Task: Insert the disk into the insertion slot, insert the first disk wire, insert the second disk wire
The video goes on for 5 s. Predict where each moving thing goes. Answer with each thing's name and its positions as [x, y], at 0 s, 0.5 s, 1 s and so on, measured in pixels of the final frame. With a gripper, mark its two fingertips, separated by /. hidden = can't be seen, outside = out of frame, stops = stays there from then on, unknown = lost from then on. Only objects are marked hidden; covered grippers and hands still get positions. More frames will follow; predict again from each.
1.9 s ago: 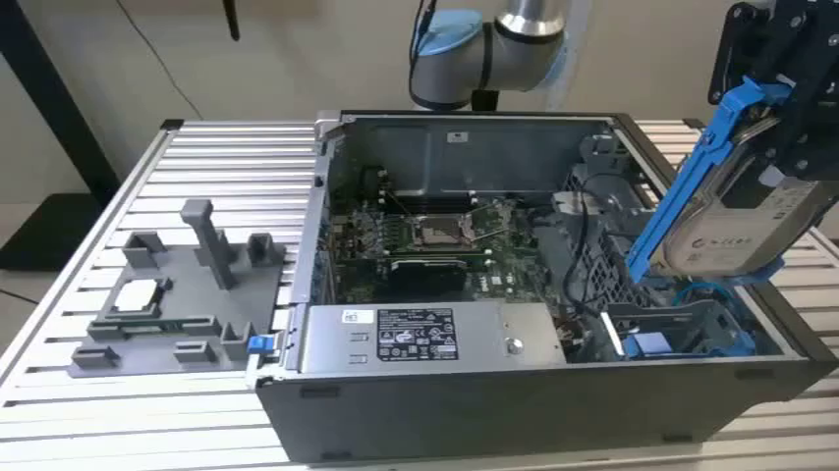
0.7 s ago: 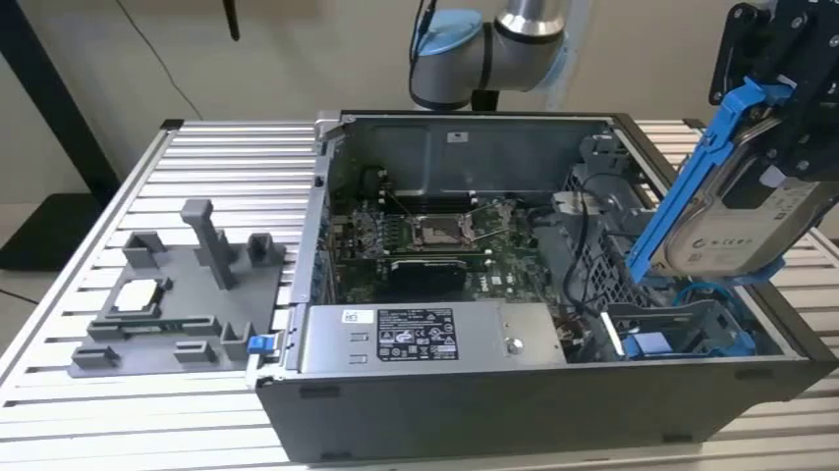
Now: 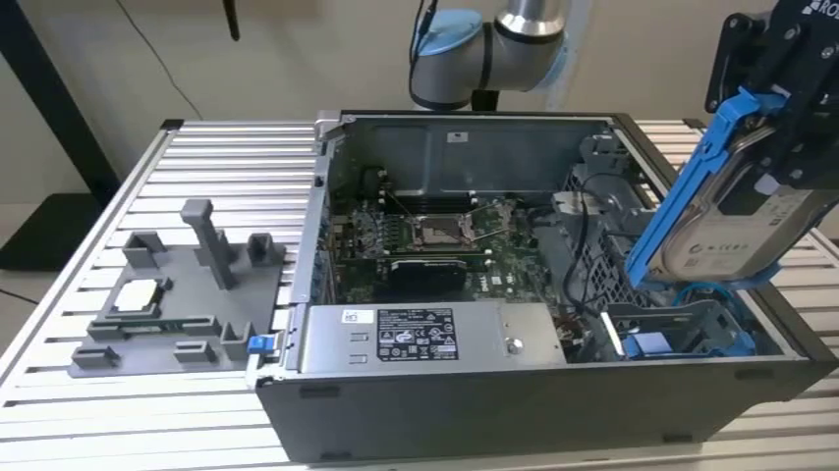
hard disk in blue caddy: [749, 203] [746, 206] [744, 209] [744, 211] [743, 213] [743, 214] [742, 217] [740, 220] stops
gripper: [722, 201]/[722, 201] [719, 205]/[719, 205] [718, 207]/[718, 207] [718, 208]/[718, 208] [717, 208]/[717, 208] [716, 210]/[716, 210] [717, 214]/[717, 214] stops

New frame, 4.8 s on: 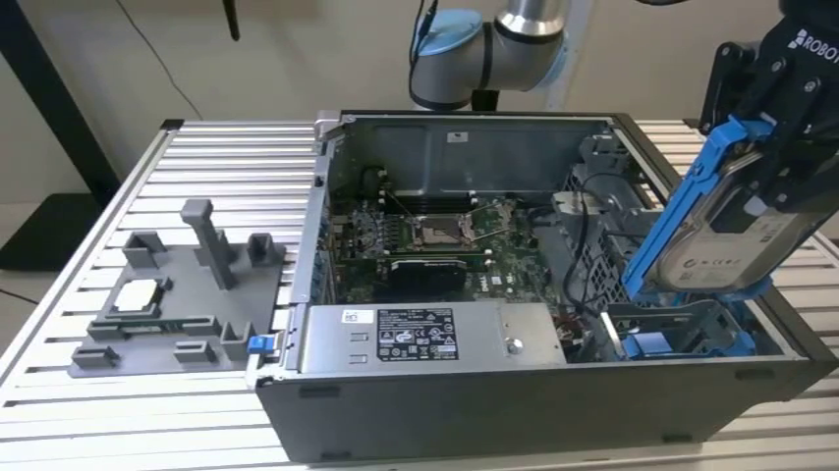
hard disk in blue caddy: [739, 221] [736, 225] [733, 229] [730, 235] [727, 240] [725, 244] [722, 248] [719, 253] [716, 257] [714, 260] [711, 264]
gripper: [715, 219]/[715, 219] [712, 222]/[712, 222] [709, 227]/[709, 227] [708, 231]/[708, 231] [706, 237]/[706, 237] [704, 242]/[704, 242] [702, 246]/[702, 246] [699, 250]/[699, 250] [697, 254]/[697, 254] [694, 258]/[694, 258] [693, 261]/[693, 261]

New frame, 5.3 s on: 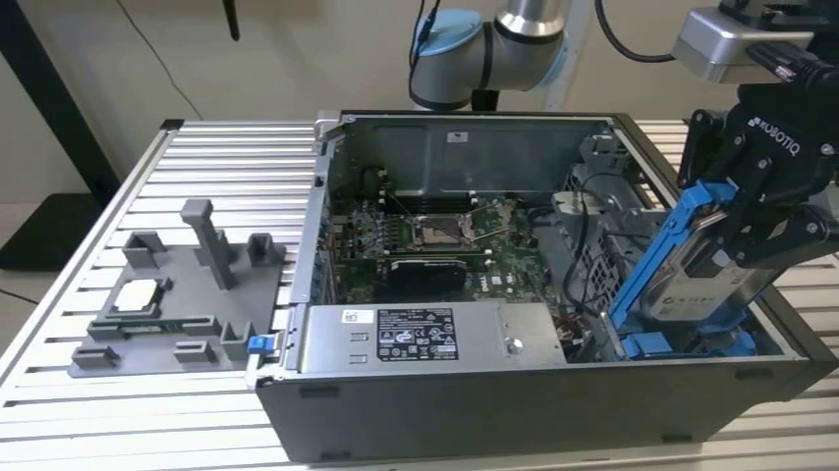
hard disk in blue caddy: [709, 266] [706, 269] [703, 273] [701, 277] [697, 281] [691, 291] [680, 309] [657, 342] [648, 356] stops
gripper: [691, 263]/[691, 263] [688, 266]/[688, 266] [685, 269]/[685, 269] [682, 271]/[682, 271] [677, 277]/[677, 277] [674, 281]/[674, 281] [674, 282]/[674, 282] [659, 234]/[711, 315] [658, 231]/[710, 312] [654, 225]/[705, 303] [652, 220]/[701, 296]

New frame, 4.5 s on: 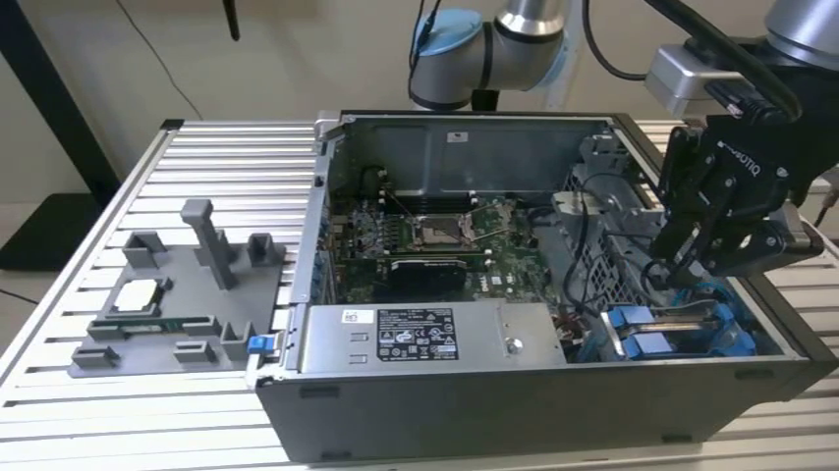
gripper: [654, 225]/[705, 303] [652, 220]/[701, 296] [652, 211]/[698, 288] [654, 203]/[696, 281] [653, 204]/[695, 282] [651, 202]/[692, 279] stops

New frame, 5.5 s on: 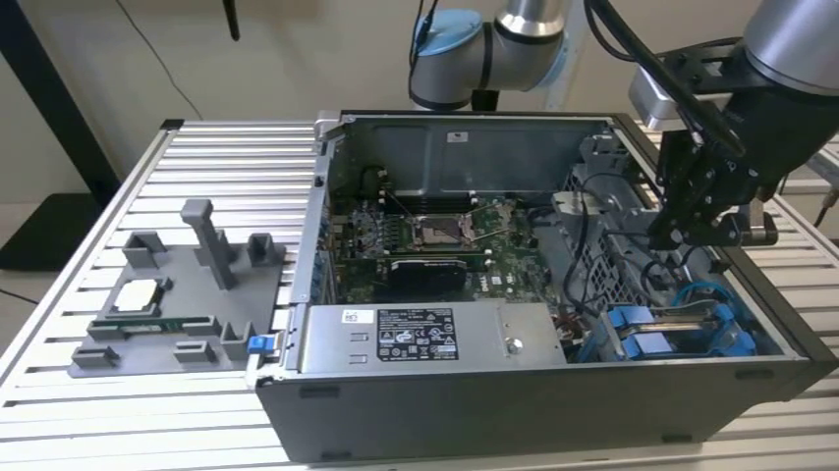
gripper: [661, 241]/[661, 241] [661, 241]/[661, 241] [664, 243]/[664, 243] [669, 249]/[669, 249] [674, 258]/[674, 258] [678, 268]/[678, 268] [686, 271]/[686, 271] [693, 276]/[693, 276] [697, 278]/[697, 278] stops

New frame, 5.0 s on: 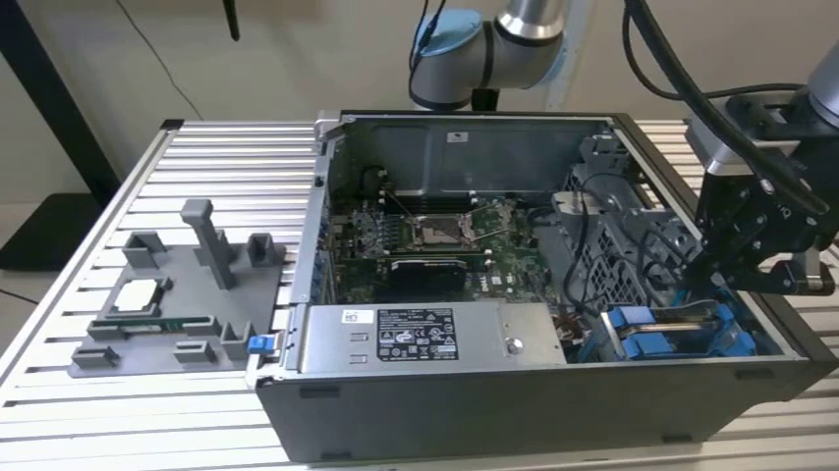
gripper: [699, 282]/[699, 282] [698, 286]/[698, 286] [699, 290]/[699, 290] [699, 294]/[699, 294] [701, 298]/[701, 298] stops

